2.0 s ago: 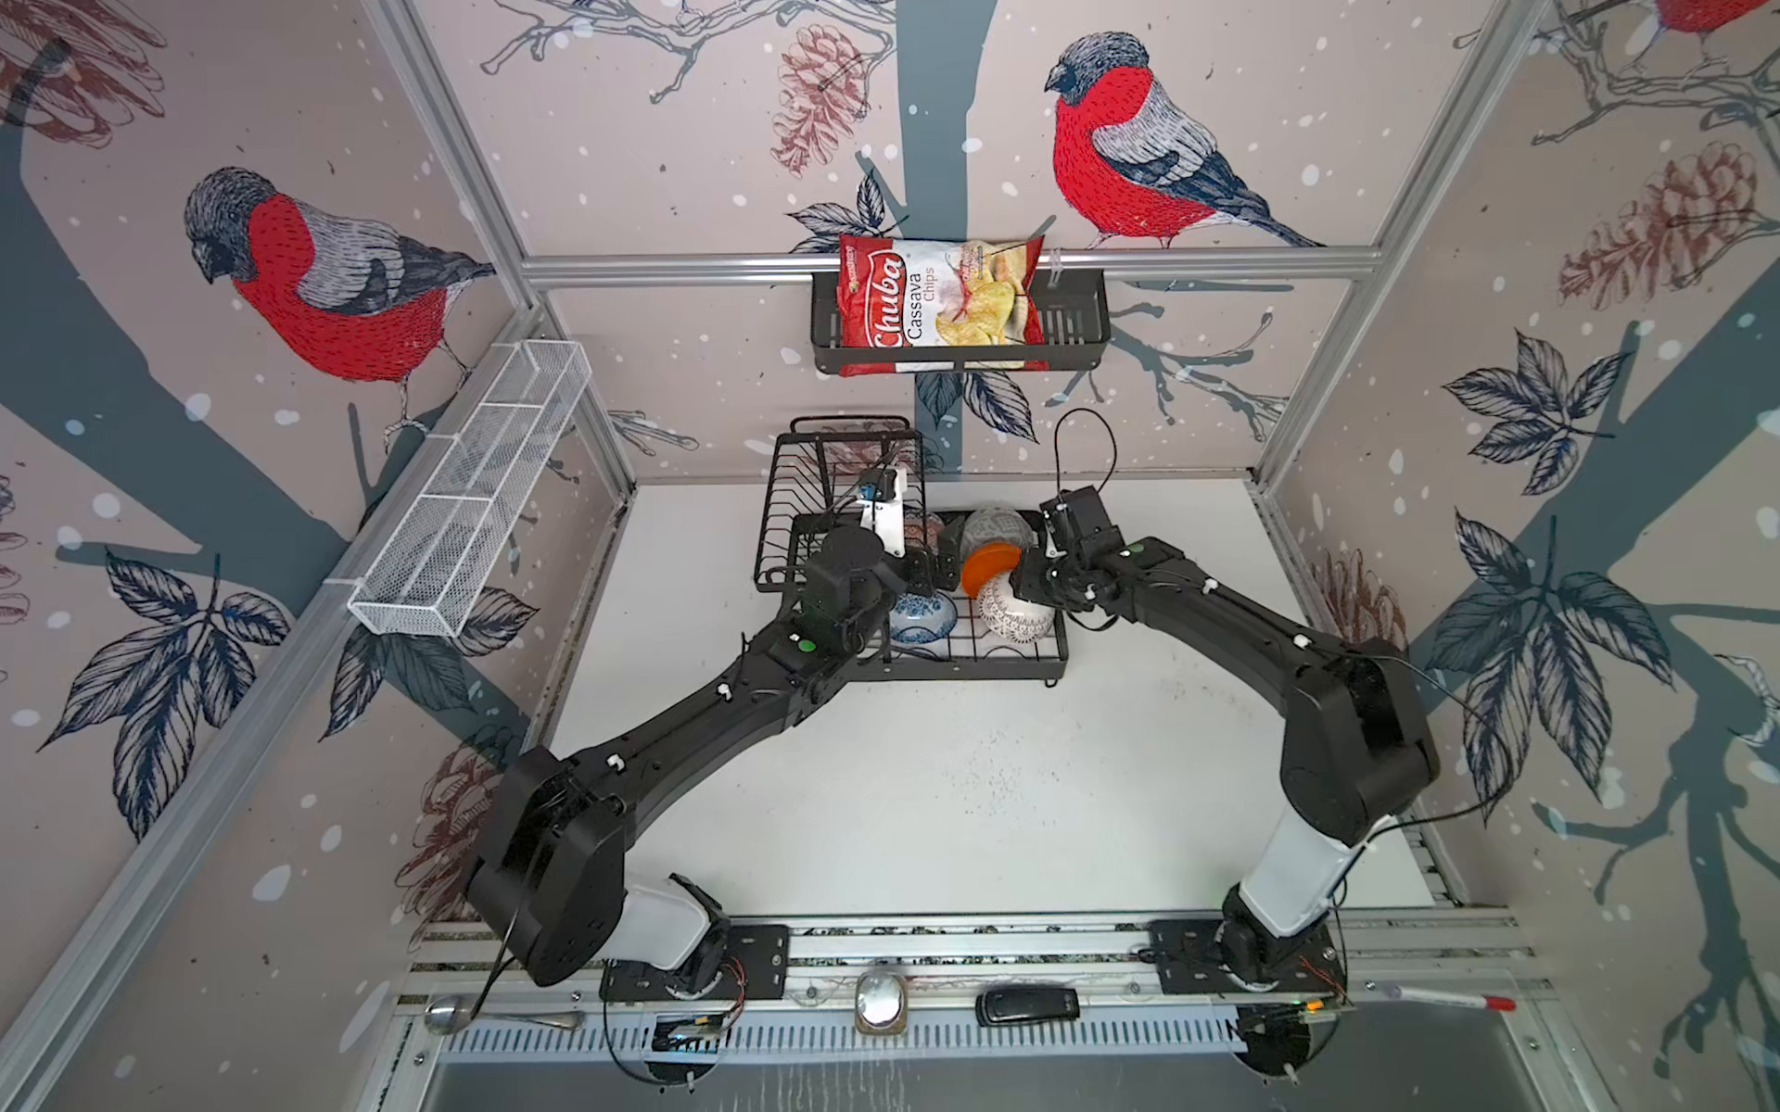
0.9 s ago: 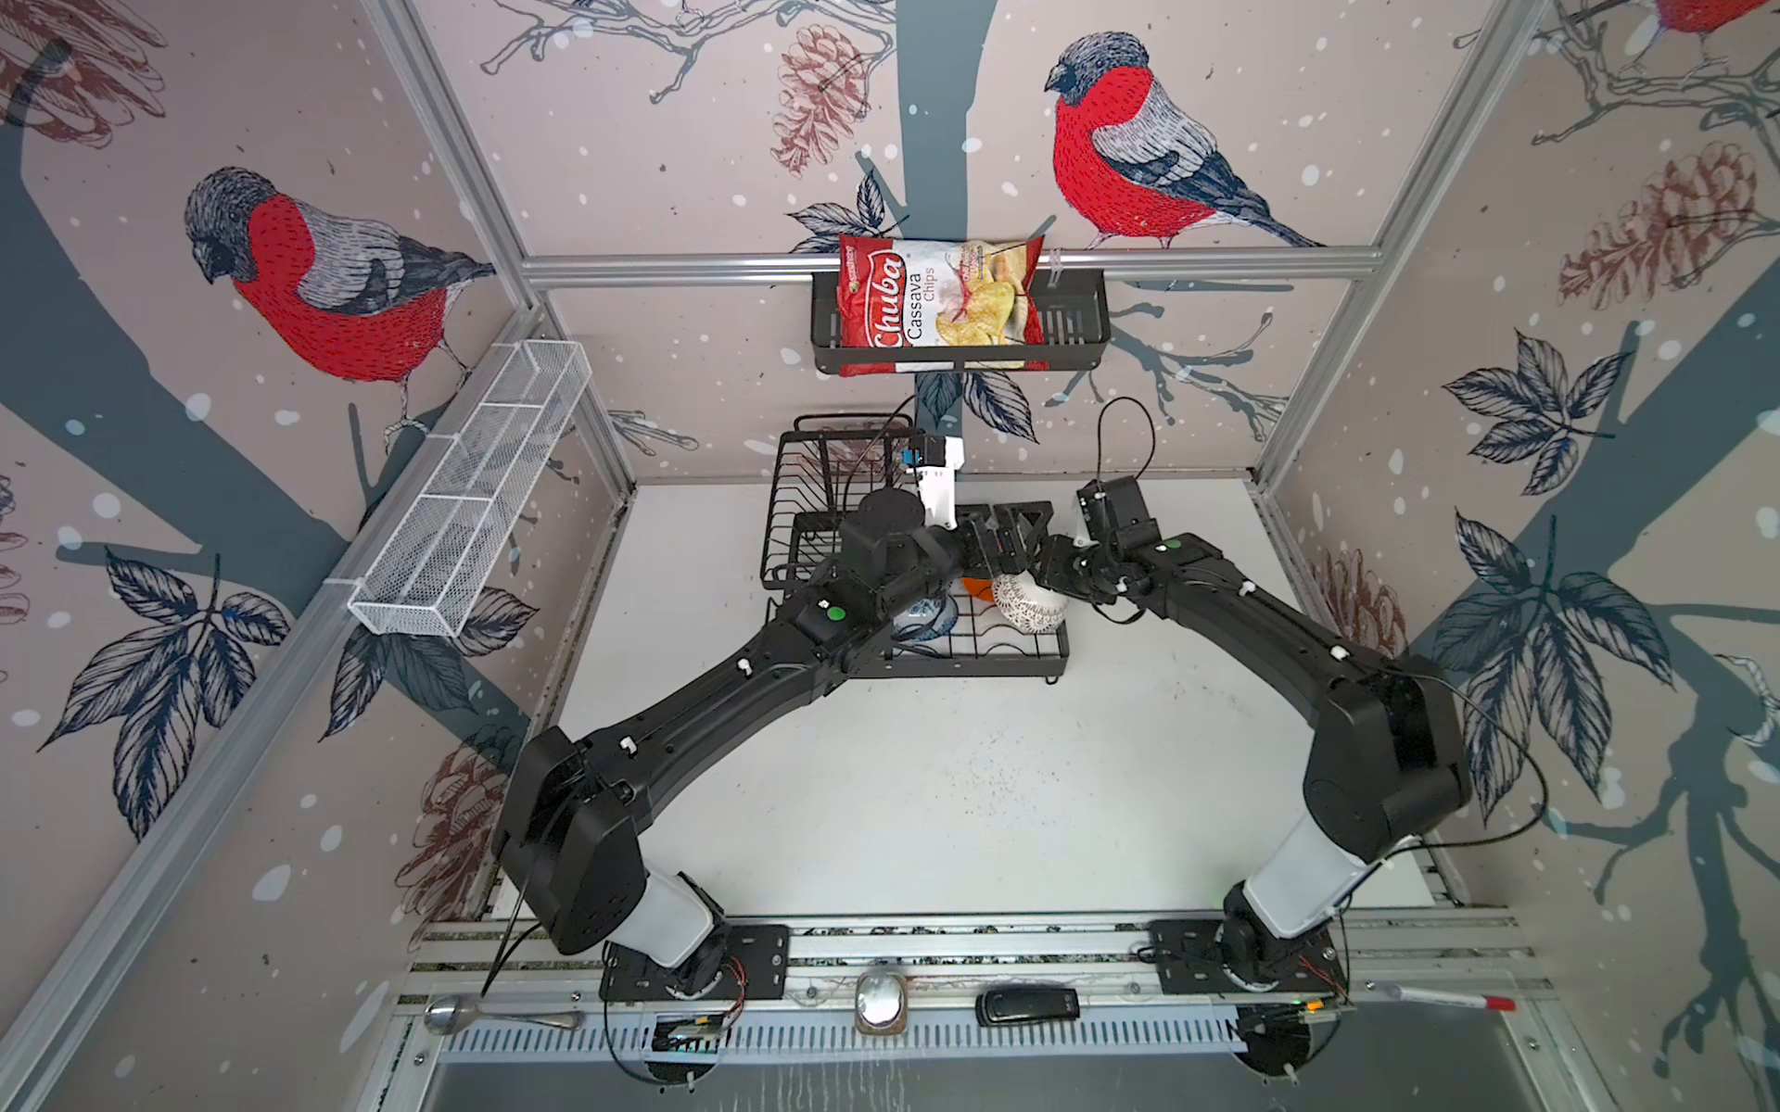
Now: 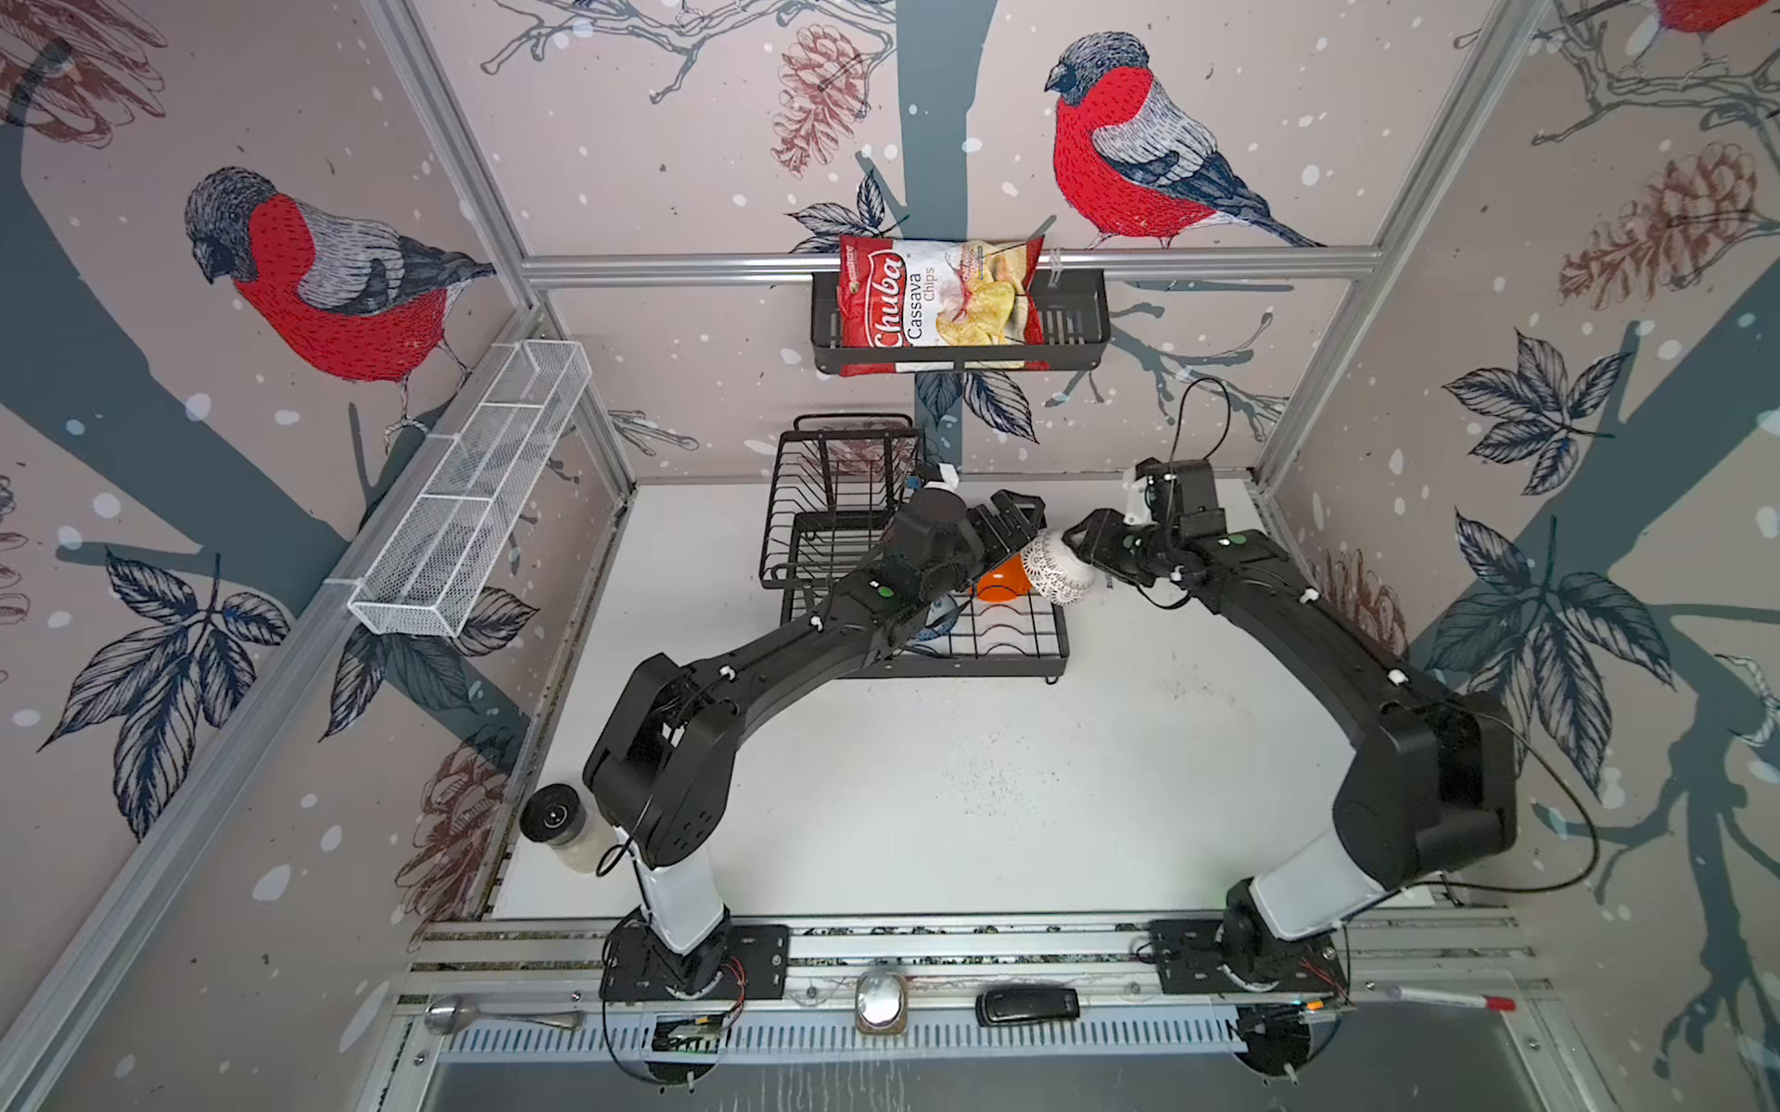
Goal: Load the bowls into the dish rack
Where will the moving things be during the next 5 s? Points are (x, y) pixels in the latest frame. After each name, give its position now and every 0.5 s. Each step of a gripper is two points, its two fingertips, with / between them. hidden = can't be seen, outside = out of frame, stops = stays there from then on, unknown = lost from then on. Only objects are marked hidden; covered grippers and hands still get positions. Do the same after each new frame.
white patterned bowl: (1057, 567) (1055, 564) (1049, 562) (1029, 570) (1012, 598) (1010, 606) (1010, 606) (1010, 606) (1040, 589) (1079, 567) (1126, 617)
robot's left gripper: (998, 538)/(1041, 503) (1012, 546)/(1046, 515) (1024, 538)/(1046, 516) (1041, 529)/(1048, 522) (1050, 525)/(1052, 524) (1046, 488)/(1060, 480) (1008, 490)/(1058, 476) (977, 536)/(1034, 541) (982, 548)/(1035, 565) stops
robot's right gripper: (1064, 537)/(1089, 550) (1061, 529)/(1084, 543) (1062, 522)/(1082, 537) (1058, 514)/(1076, 529) (1064, 538)/(1073, 544) (1042, 573)/(1058, 581) (1034, 590)/(1056, 597) (1033, 600)/(1044, 603) (1041, 604)/(1045, 605) (1107, 580)/(1111, 582) (1154, 638)/(1158, 640)

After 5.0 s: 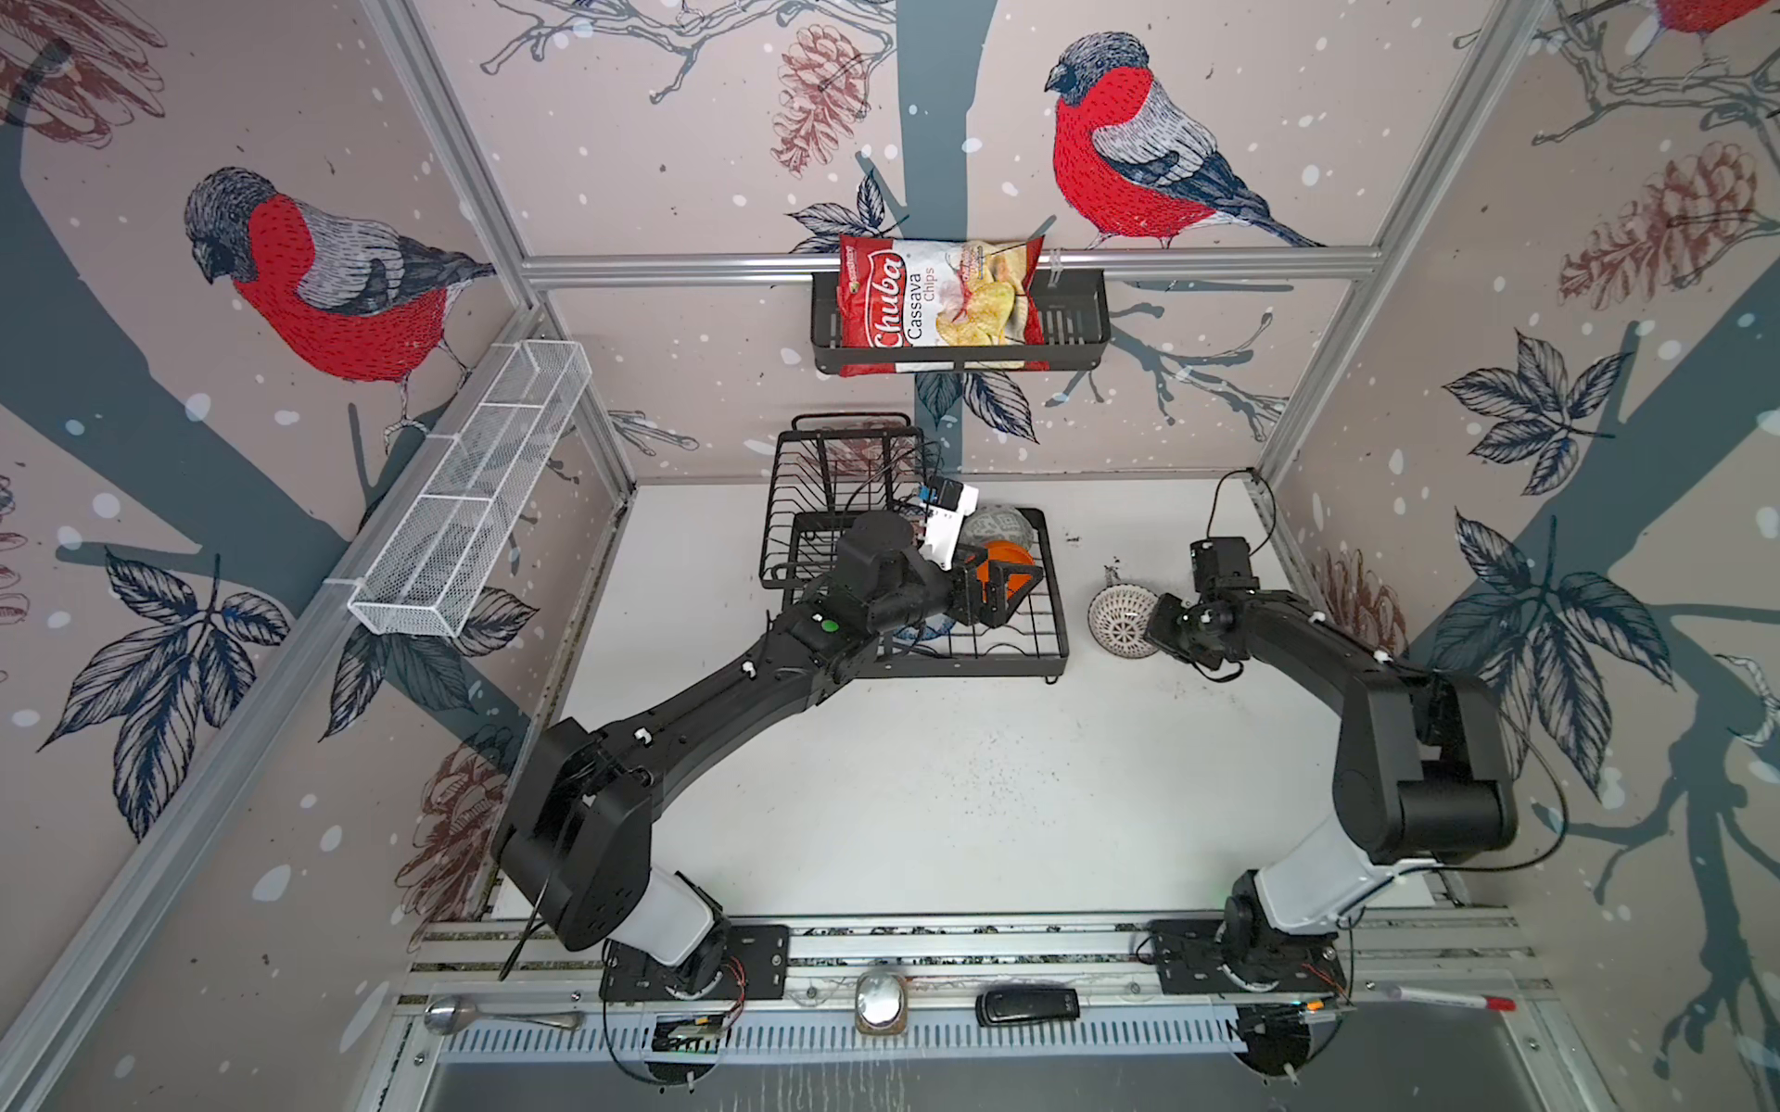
white patterned bowl: (1126, 617) (1126, 623) (1126, 620) (1129, 620) (1130, 621) (1131, 622) (1132, 623) (1135, 625) (1144, 631) (1154, 639) (1157, 653)
robot's left gripper: (986, 552)/(1039, 572) (991, 559)/(1047, 583) (984, 539)/(1045, 567) (1039, 511)/(1108, 549) (1086, 551)/(1148, 584) (1088, 600)/(1140, 622) (1092, 594)/(1131, 609) (1099, 599)/(1128, 610) (1103, 612)/(1127, 623) (1110, 630)/(1126, 637) (1117, 635)/(1126, 639)
robot's right gripper: (1154, 638)/(1158, 640) (1151, 642)/(1157, 645) (1149, 635)/(1168, 647) (1143, 618)/(1177, 643) (1235, 599)/(1275, 652) (1238, 597)/(1271, 652) (1236, 598)/(1266, 653) (1242, 599)/(1270, 654) (1242, 601)/(1269, 656) (1263, 603)/(1286, 661) (1264, 604)/(1286, 661)

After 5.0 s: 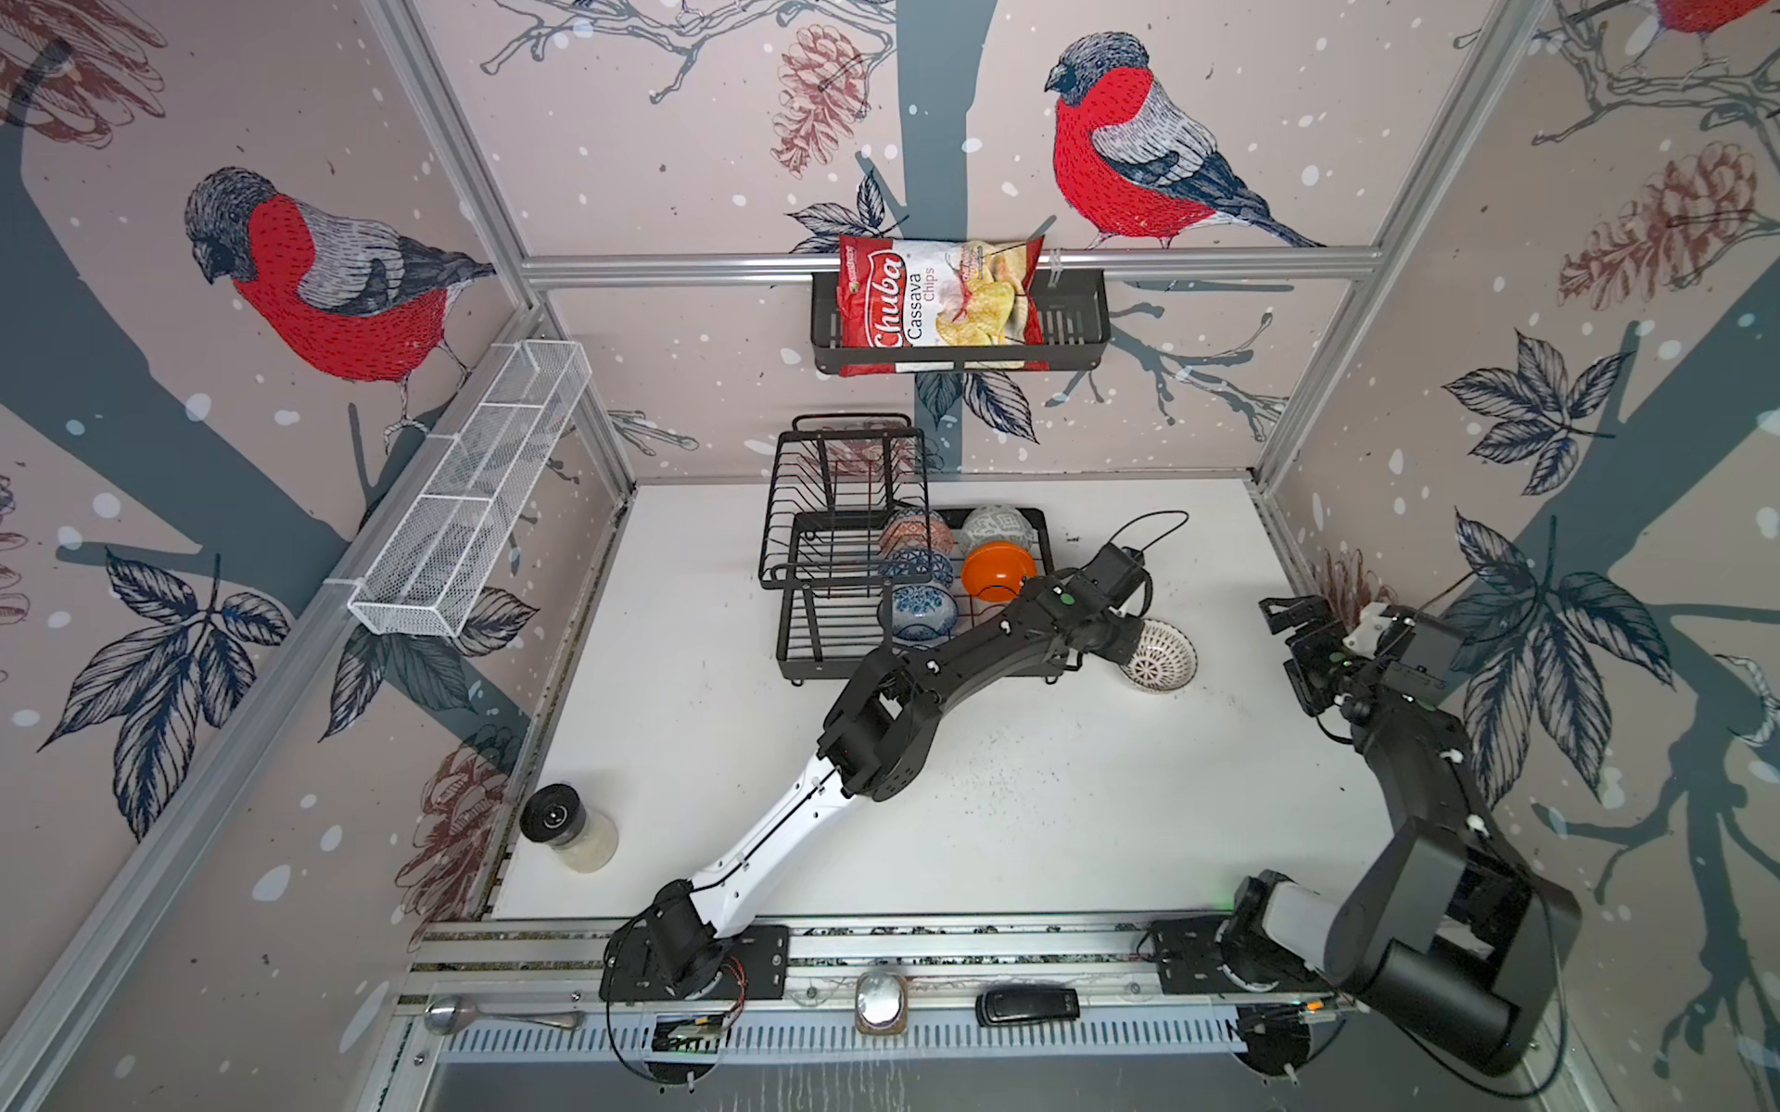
white patterned bowl: (1157, 653) (1157, 659) (1148, 652) (1150, 648) (1153, 634) (1147, 596) (1138, 520) (1093, 539) (1060, 539) (1026, 587) (994, 603)
robot's left gripper: (1117, 635)/(1126, 639) (1119, 634)/(1125, 636) (1117, 632)/(1122, 633) (1116, 632)/(1122, 634) (1127, 623)/(1139, 626) (1099, 575)/(1107, 577) (1091, 507)/(1099, 508) (1061, 521)/(1070, 523) (1012, 508)/(1092, 526) (859, 530)/(938, 524) (837, 518)/(913, 515)
robot's right gripper: (1264, 604)/(1286, 661) (1193, 624)/(1224, 671) (1164, 669)/(1192, 702) (1173, 681)/(1175, 683) (1180, 660)/(1183, 663) (1183, 578)/(1210, 608) (1178, 494)/(1179, 534) (1094, 490)/(1091, 505) (1077, 506)/(1077, 511) (1033, 559)/(1033, 563) (989, 571)/(989, 575)

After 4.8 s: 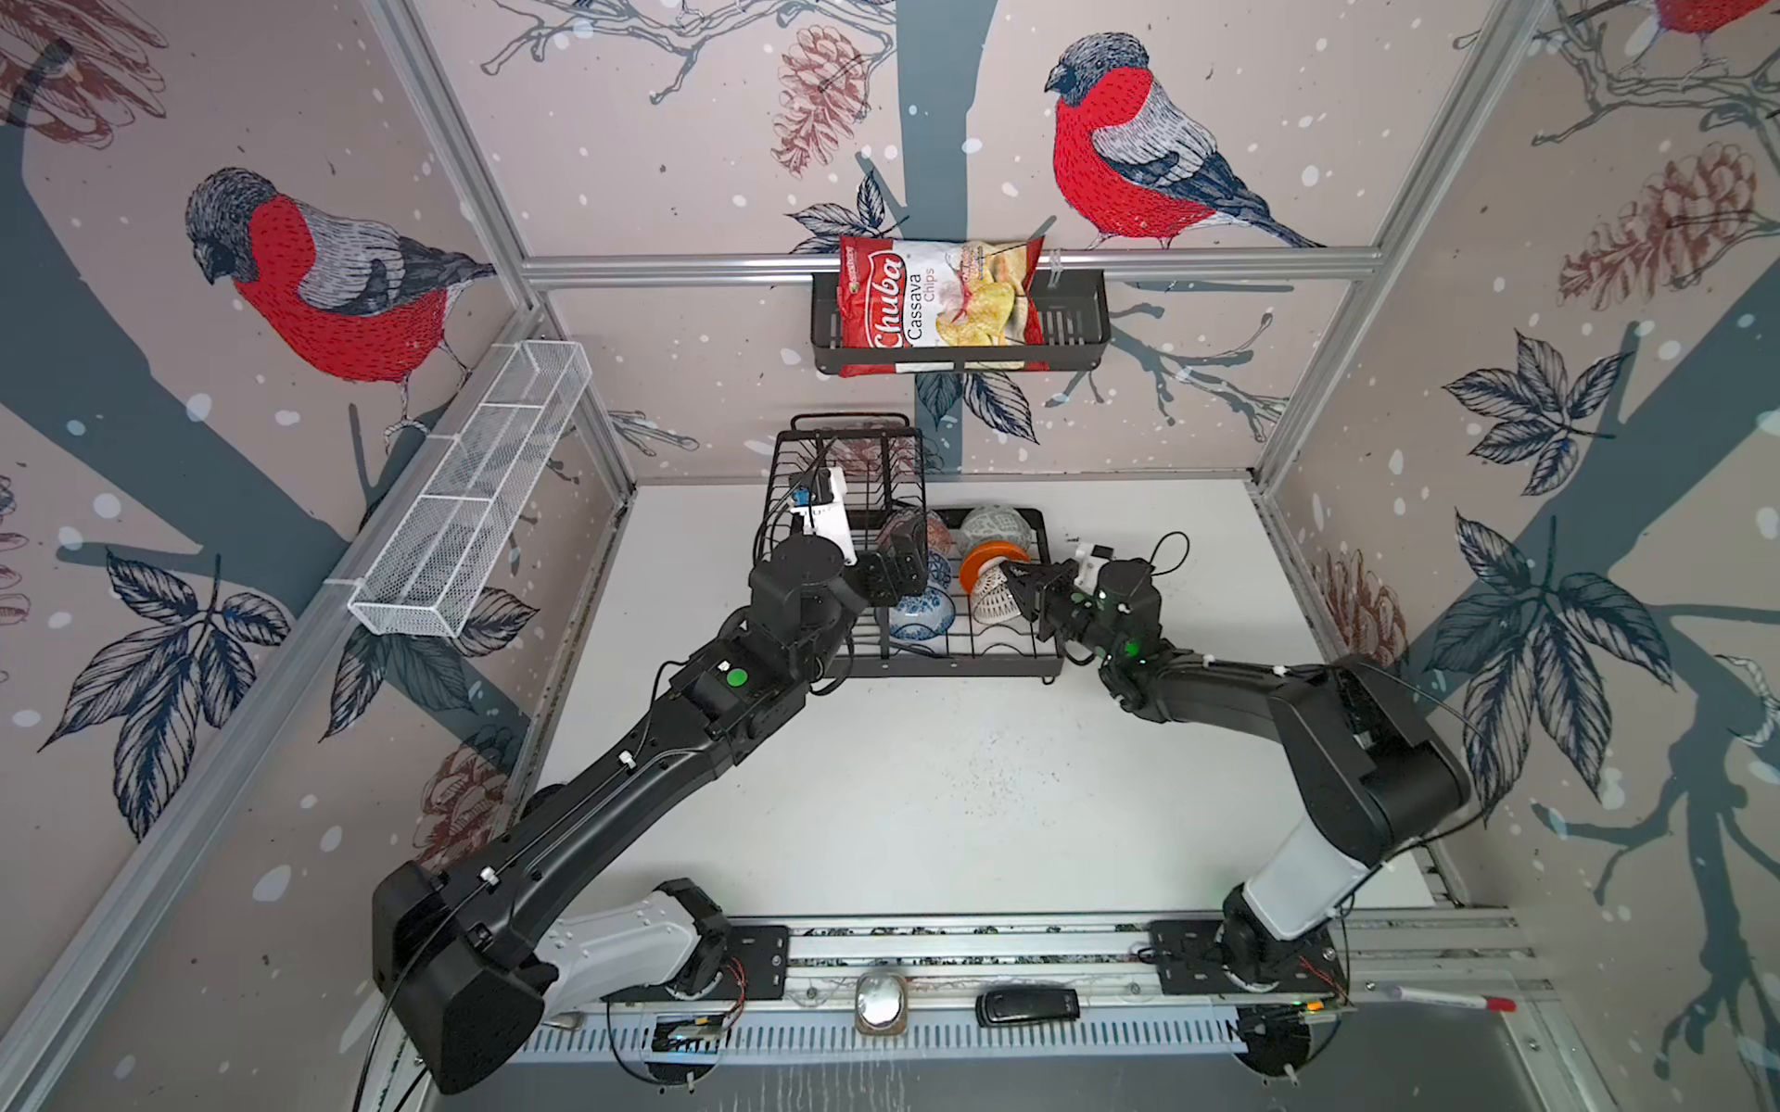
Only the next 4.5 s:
robot's left gripper: (840, 523)/(917, 519) (836, 519)/(909, 516) (835, 525)/(908, 524) (840, 530)/(912, 532) (838, 534)/(910, 535) (841, 538)/(911, 538) (791, 525)/(865, 520) (624, 603)/(694, 566) (646, 664)/(715, 637) (664, 640)/(734, 623)
robot's right gripper: (1001, 564)/(1001, 568) (989, 584)/(989, 588) (999, 587)/(999, 590) (1000, 598)/(999, 602) (997, 591)/(997, 610) (1003, 575)/(1005, 604) (1016, 564)/(1024, 617) (1218, 530)/(1256, 588) (1222, 608)/(1289, 645) (1201, 634)/(1272, 661)

